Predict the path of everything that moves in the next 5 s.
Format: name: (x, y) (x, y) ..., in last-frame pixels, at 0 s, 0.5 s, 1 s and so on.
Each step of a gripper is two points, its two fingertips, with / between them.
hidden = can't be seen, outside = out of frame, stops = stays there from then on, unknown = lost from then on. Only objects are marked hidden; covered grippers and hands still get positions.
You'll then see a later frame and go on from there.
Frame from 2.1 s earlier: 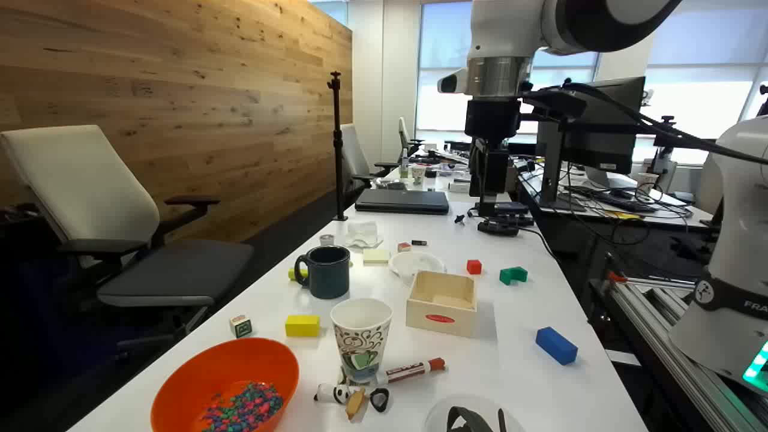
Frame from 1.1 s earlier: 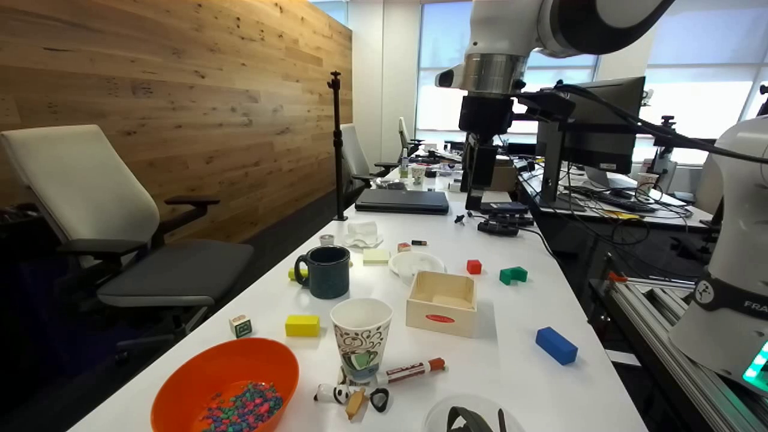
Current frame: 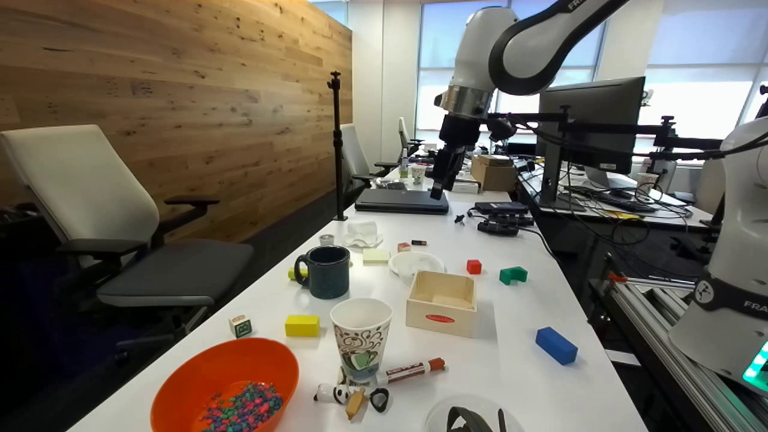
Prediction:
gripper: (453, 188)/(441, 196) (443, 197)/(428, 198) (442, 198)/(428, 199) (449, 200)/(439, 202) (458, 209)/(456, 211) (469, 228)/(465, 229) (466, 234)/(461, 233) (460, 227)/(451, 222) (465, 238)/(458, 233) (470, 239)/(466, 229) (459, 241)/(454, 232)

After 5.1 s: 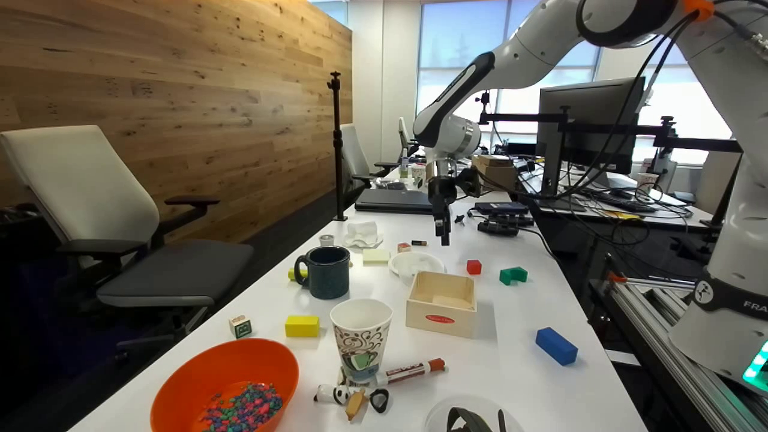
clear plastic lid with marker tag: (415, 264) (415, 264) (415, 264) (415, 264) (415, 264) (415, 264) (416, 263) (418, 262) (420, 260) (411, 249) (403, 240)
gripper: (454, 243)/(449, 234) (443, 250)/(435, 245) (432, 249)/(422, 244) (430, 249)/(421, 244) (431, 252)/(423, 249) (430, 253)/(423, 251) (427, 258)/(423, 257) (425, 258)/(424, 258) (424, 250)/(423, 249) (419, 236)/(418, 236) (407, 228)/(406, 228)

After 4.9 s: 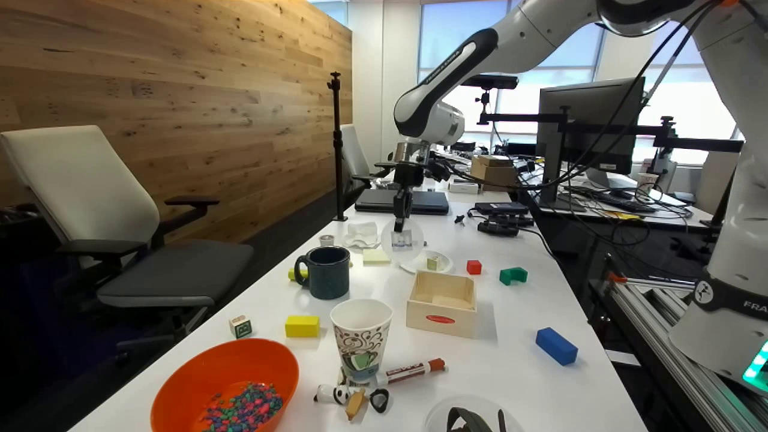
clear plastic lid with marker tag: (403, 240) (399, 240) (388, 227) (385, 210) (382, 206) (375, 211) (368, 217) (385, 232) (416, 252) (422, 250) (428, 248)
gripper: (408, 228)/(407, 229) (405, 228)/(404, 229) (393, 215)/(393, 216) (393, 200)/(392, 202) (392, 194)/(391, 195) (384, 202)/(384, 204) (375, 206)/(375, 208) (388, 221)/(388, 223) (425, 242)/(425, 244) (432, 271)/(432, 273) (443, 245)/(443, 247)

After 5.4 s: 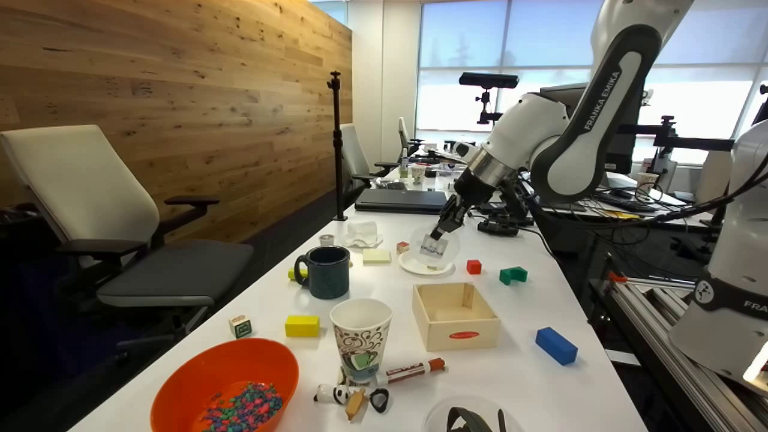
clear plastic lid with marker tag: (433, 246) (423, 248) (423, 244) (426, 239) (428, 233) (429, 227) (429, 238) (429, 253) (435, 264) (481, 249) (484, 261)
gripper: (440, 234)/(440, 235) (429, 235)/(429, 236) (426, 225)/(426, 227) (453, 241)/(453, 242) (454, 245)/(453, 246) (440, 222)/(440, 223) (421, 207)/(422, 209) (421, 226)/(422, 229) (449, 257)/(452, 260) (496, 233)/(500, 236) (501, 219)/(505, 221)

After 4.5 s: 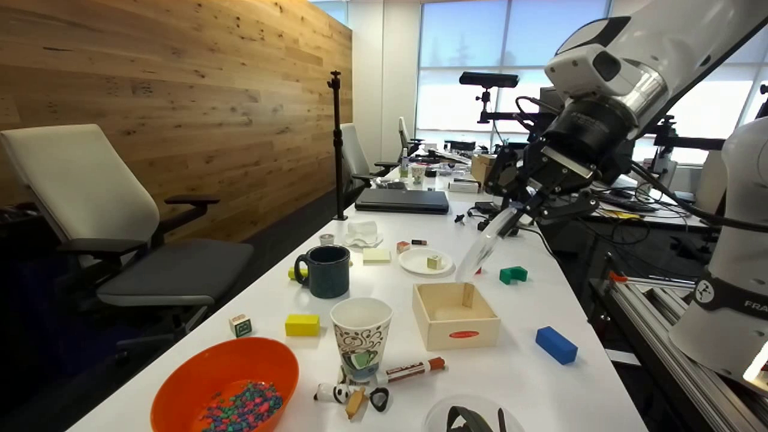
clear plastic lid with marker tag: (484, 248) (484, 262) (484, 275) (507, 329) (501, 337) (499, 344) (491, 352) (472, 369) (460, 392) (462, 414) (463, 414)
gripper: (497, 229)/(501, 232) (501, 219)/(505, 221) (501, 251)/(505, 254) (525, 317)/(529, 321) (508, 314)/(512, 318) (520, 327)/(523, 331) (502, 333)/(505, 336) (485, 355)/(487, 358) (473, 379)/(476, 382) (475, 399)/(479, 403) (472, 397)/(475, 401)

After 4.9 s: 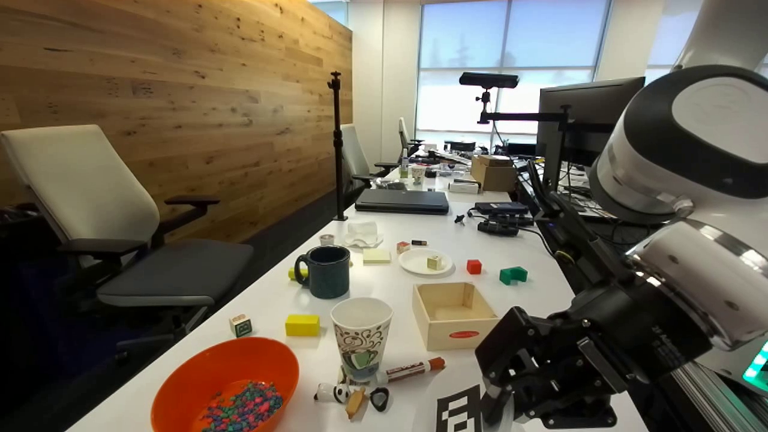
clear plastic lid with marker tag: (462, 414) (465, 414) (477, 410) (488, 407) (483, 425) (480, 413) (484, 402) (490, 397) (496, 392) stops
gripper: (475, 400)/(479, 403) (483, 405)/(485, 409) (519, 408)/(520, 411) (514, 431)/outside outside outside (495, 417)/(497, 420) (499, 401)/(501, 404) (509, 415)/(511, 417) stops

